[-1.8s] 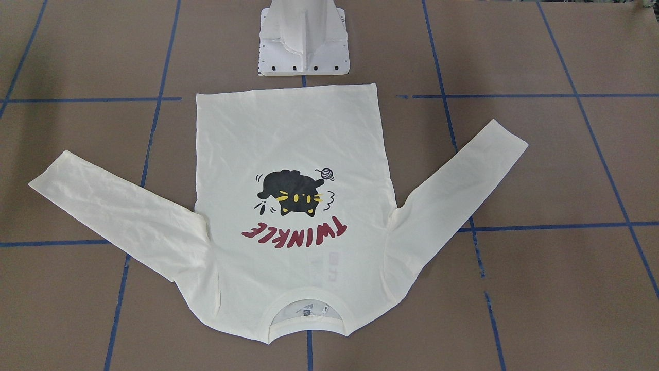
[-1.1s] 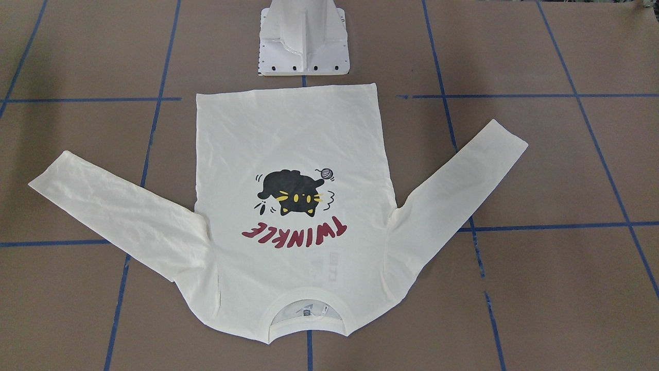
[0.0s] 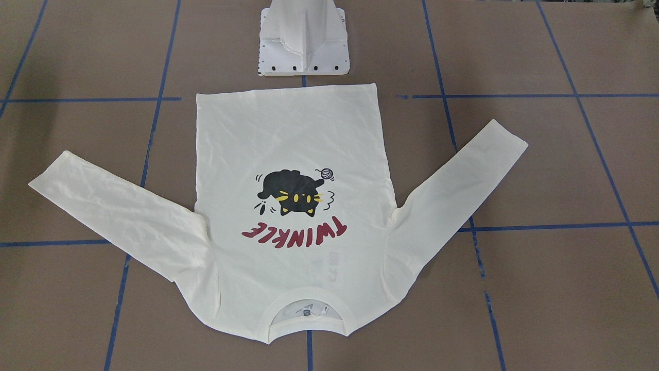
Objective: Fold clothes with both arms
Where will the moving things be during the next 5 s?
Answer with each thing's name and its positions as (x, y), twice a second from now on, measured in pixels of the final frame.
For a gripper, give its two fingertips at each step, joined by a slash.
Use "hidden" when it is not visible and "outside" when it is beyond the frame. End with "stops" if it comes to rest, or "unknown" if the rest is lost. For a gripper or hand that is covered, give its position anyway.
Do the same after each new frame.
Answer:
cream long-sleeve cat shirt: (292, 210) (292, 210) (292, 210) (292, 210) (292, 210) (292, 210) (293, 211) (295, 211) (298, 212) (305, 212) (313, 211)
robot's right gripper: outside outside (18, 183)/outside (37, 184)/(18, 187) (41, 184)/(23, 187) (42, 184)/(27, 186) (38, 186)/(37, 186) (53, 187)/(53, 187) (116, 185)/(116, 185) (238, 189)/(237, 189) (332, 221)/(331, 221)

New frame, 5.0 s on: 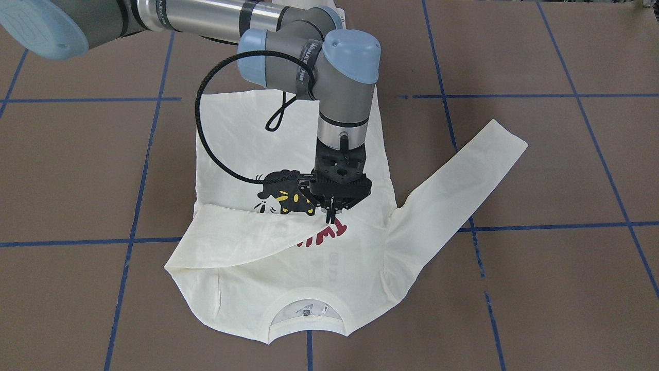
robot's left gripper: outside outside outside outside outside (647, 170)/(599, 151) (579, 149)/(539, 133) (529, 139)/(496, 126) (514, 132)/(489, 122) (511, 130)/(488, 121) (507, 130)/(489, 122)
robot's right gripper: (330, 220)/(329, 220) (361, 219)/(360, 219) (379, 221)/(370, 220) (399, 227)/(357, 219) (353, 253)/(304, 246) (221, 262)/(167, 266) (76, 241)/(18, 254) (49, 228)/outside (47, 223)/outside stops

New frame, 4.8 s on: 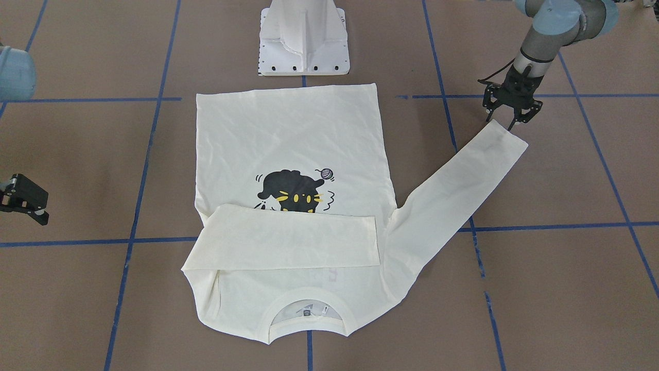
robot's left gripper: (508, 130)/(487, 121) (500, 128)/(494, 126) (496, 130)/(496, 130) (498, 138)/(498, 138) (517, 148)/(498, 141) (525, 146)/(496, 137) (526, 143)/(498, 133) (520, 140)/(493, 129) (516, 140)/(492, 129) (501, 137)/(500, 136) (491, 130)/(491, 130)

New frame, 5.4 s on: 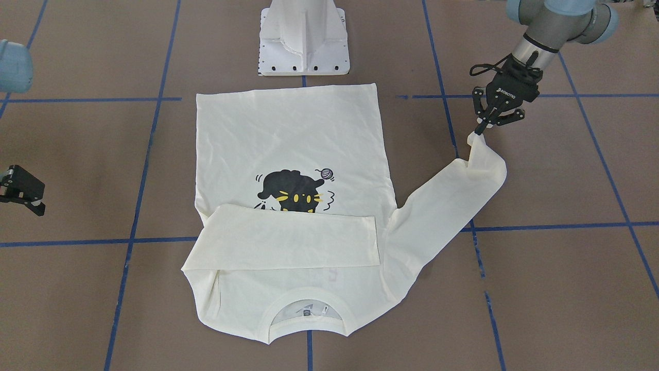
cream long-sleeve cat shirt: (312, 212) (307, 213) (302, 214) (298, 214) stops
robot's left gripper: (477, 134)/(476, 134) (459, 161)/(459, 161) (407, 213)/(407, 213) (301, 227)/(301, 227) (268, 206)/(268, 206) (244, 188)/(244, 188) (237, 185)/(226, 174) (259, 190)/(227, 161) (356, 218)/(319, 193) (465, 227)/(424, 207) (496, 220)/(454, 205)
robot's right gripper: (41, 212)/outside (40, 211)/outside (40, 211)/outside (40, 211)/outside (39, 212)/outside (39, 212)/outside (39, 212)/outside (54, 212)/outside (135, 210)/(86, 223) (221, 199)/(175, 205) (268, 201)/(228, 203)

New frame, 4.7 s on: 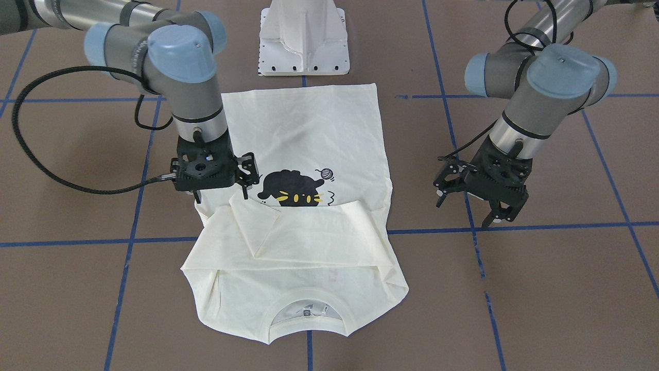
robot's left gripper: (481, 226)/(440, 205) (500, 210)/(460, 198) (495, 196)/(457, 187) stops
robot's right gripper: (245, 197)/(201, 201) (275, 203)/(236, 205) (281, 208)/(251, 209) (282, 209)/(265, 210) (281, 211)/(265, 211) (280, 211)/(264, 212) (275, 212)/(274, 212) (277, 214)/(277, 214) (287, 215)/(272, 217) (281, 217)/(269, 218) (274, 218)/(272, 218)

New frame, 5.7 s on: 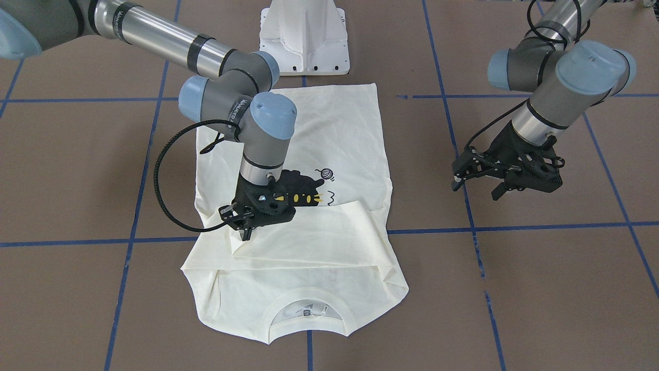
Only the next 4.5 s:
robot's left gripper: (492, 197)/(455, 188) (492, 198)/(455, 189) (493, 198)/(455, 189) (490, 198)/(452, 188) (453, 185)/(418, 167) (415, 133)/(384, 117) (391, 100)/(364, 94) (382, 92)/(367, 91) (380, 89)/(366, 89) (377, 87)/(366, 87)
robot's right gripper: (246, 237)/(245, 238) (207, 249)/(206, 249) (199, 254)/(197, 254) (214, 252)/(181, 259) (217, 210)/(172, 216) (232, 148)/(194, 149) (233, 111)/(203, 111) (231, 104)/(203, 102) stops

